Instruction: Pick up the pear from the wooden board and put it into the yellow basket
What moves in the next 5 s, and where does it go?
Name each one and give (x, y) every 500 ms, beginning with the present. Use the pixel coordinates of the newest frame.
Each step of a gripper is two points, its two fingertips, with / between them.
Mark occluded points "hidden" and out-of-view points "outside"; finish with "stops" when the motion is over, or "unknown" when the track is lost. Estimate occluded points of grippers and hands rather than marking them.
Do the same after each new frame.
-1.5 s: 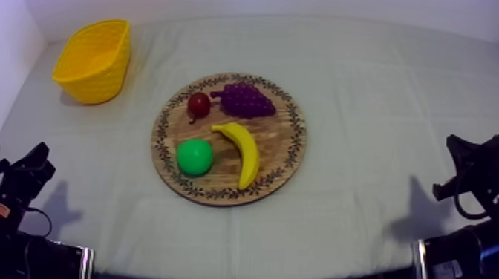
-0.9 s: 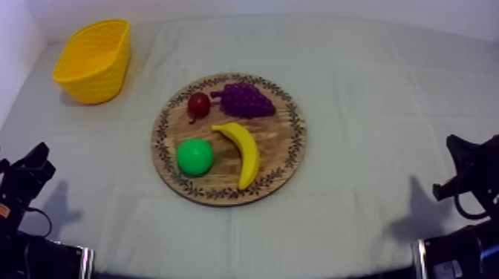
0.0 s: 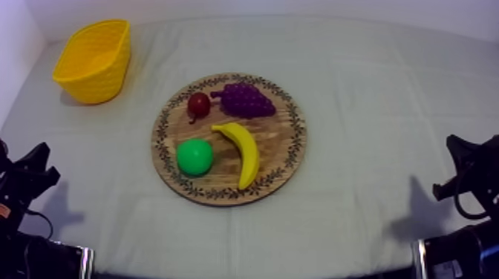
robot's left gripper: (47, 149)/(47, 149) (62, 149)/(62, 149) (67, 151)/(67, 151) (70, 138)/(70, 138) (88, 119)/(88, 119) (134, 78)/(134, 78) (165, 75)/(165, 75) (177, 82)/(177, 82) (175, 85)/(175, 86) (160, 82)/(165, 114) (161, 80)/(171, 136)

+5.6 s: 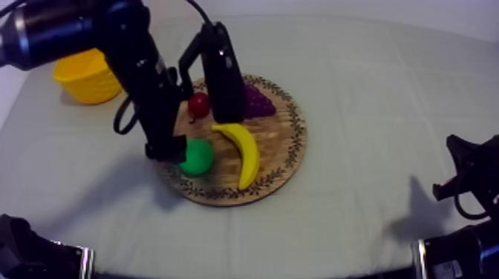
green pear: (195, 157) (195, 157) (195, 157) (197, 158) (197, 148) (196, 138) (168, 104) (158, 58) (152, 48) (155, 49) (141, 41)
robot's left gripper: (168, 114)/(180, 165) (180, 132)/(191, 179) (180, 142)/(191, 184) (187, 149)/(196, 183) (190, 151)/(199, 180) (181, 137)/(191, 165) (153, 108)/(167, 136) (145, 70)/(162, 101) (139, 62)/(159, 91) (140, 66)/(166, 86) (139, 77)/(175, 81)

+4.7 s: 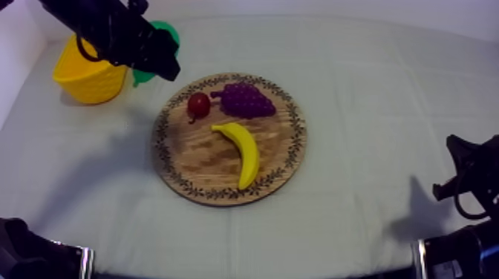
green pear: (156, 50) (131, 34) (106, 19) (85, 8) (78, 14) (70, 21) (83, 37) (87, 45) (97, 60) (101, 69) (98, 70)
robot's left gripper: (139, 72)/(171, 86) (138, 74)/(175, 74) (112, 49)/(145, 47) (65, 23)/(92, 18) (51, 23)/(75, 18) (65, 39)/(89, 35) (79, 53)/(101, 50) (80, 59)/(105, 56) (75, 60)/(108, 57) (66, 53)/(100, 50) (46, 45)/(81, 40)

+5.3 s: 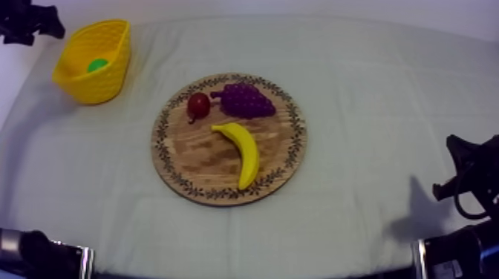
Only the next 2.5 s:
robot's left gripper: (27, 49)/(60, 43) outside/(29, 56) outside/(23, 80) (8, 107)/(23, 107) (33, 139)/(34, 139) (40, 154)/(40, 154)

